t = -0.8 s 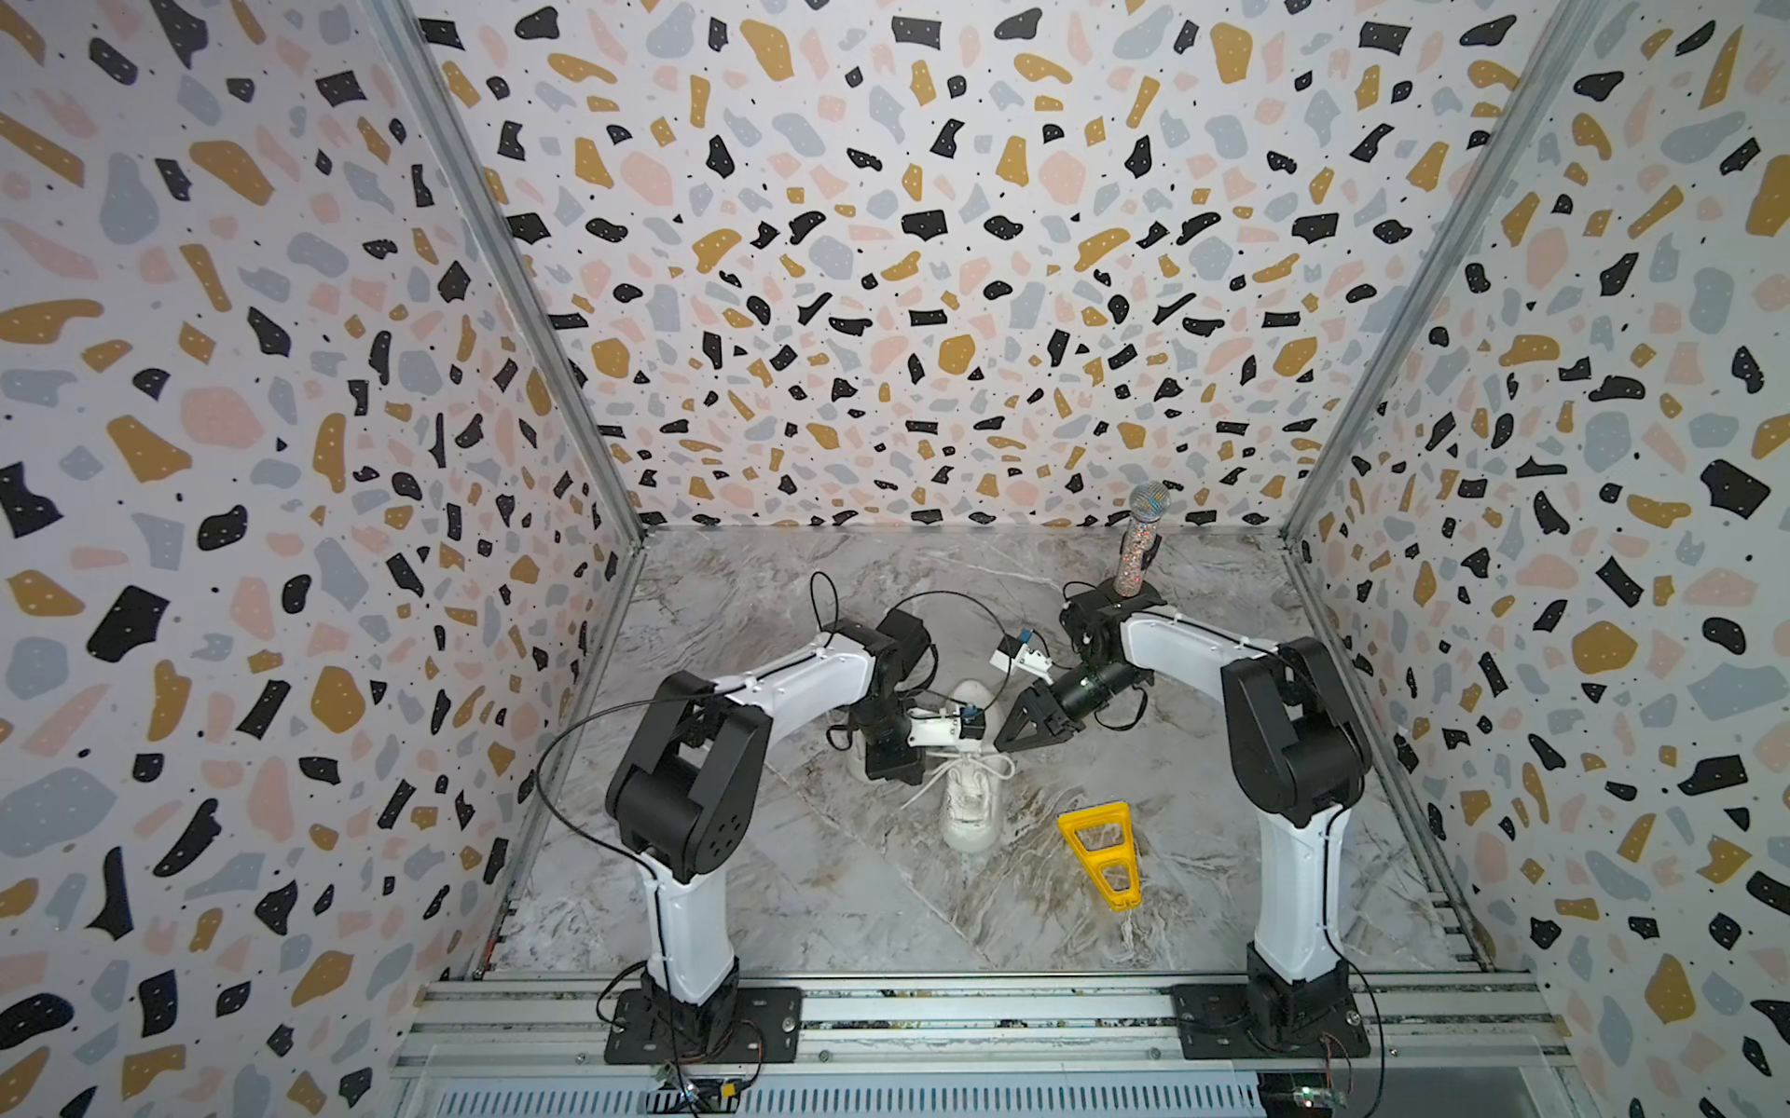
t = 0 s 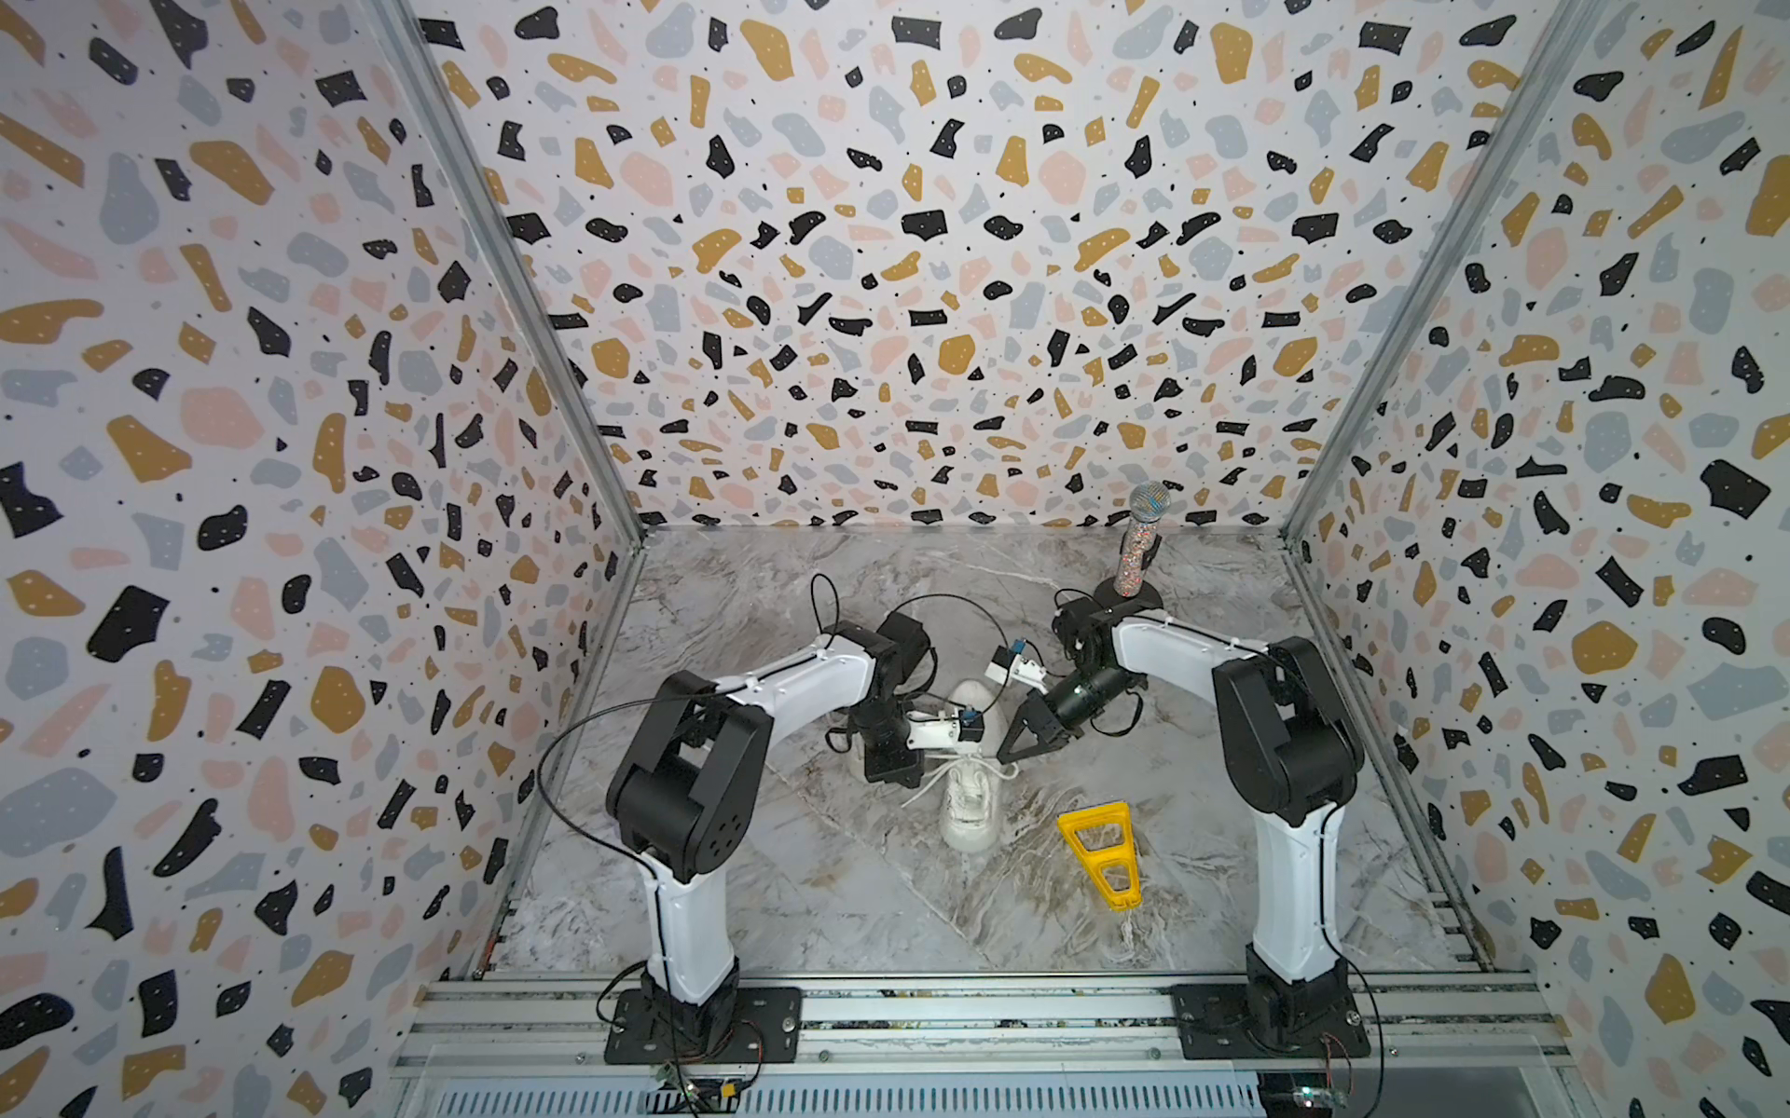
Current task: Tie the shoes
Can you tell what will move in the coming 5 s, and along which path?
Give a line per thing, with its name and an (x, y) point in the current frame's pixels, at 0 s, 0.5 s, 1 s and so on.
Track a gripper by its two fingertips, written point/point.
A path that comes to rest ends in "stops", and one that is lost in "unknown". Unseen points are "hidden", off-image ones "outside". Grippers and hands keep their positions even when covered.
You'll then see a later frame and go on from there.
white sneaker: (971, 769) (971, 769) (971, 769) (971, 769) (971, 769) (971, 769) (971, 769) (971, 769) (975, 755) (979, 735) (982, 724)
white shoelace: (968, 771) (968, 771) (968, 771) (968, 771) (968, 771) (968, 771) (968, 771) hidden hidden hidden (973, 721)
left gripper: (917, 780)/(923, 771) (913, 784)/(918, 776) (912, 785)/(917, 777) (912, 787)/(917, 779) (910, 788)/(916, 780) (906, 783)/(915, 774) (901, 773)/(917, 765) (962, 838)/(976, 830) (978, 813)/(993, 804) (945, 749)/(962, 736) (867, 722)/(880, 695)
right gripper: (998, 755)/(1007, 760) (1005, 757)/(1011, 763) (1009, 757)/(1015, 763) (1011, 756)/(1017, 761) (1014, 755)/(1020, 760) (1030, 739)/(1039, 744) (1055, 712)/(1068, 718) (1138, 724)/(1150, 732) (1145, 724)/(1157, 732) (1194, 694)/(1208, 727) (1215, 688)/(1225, 736)

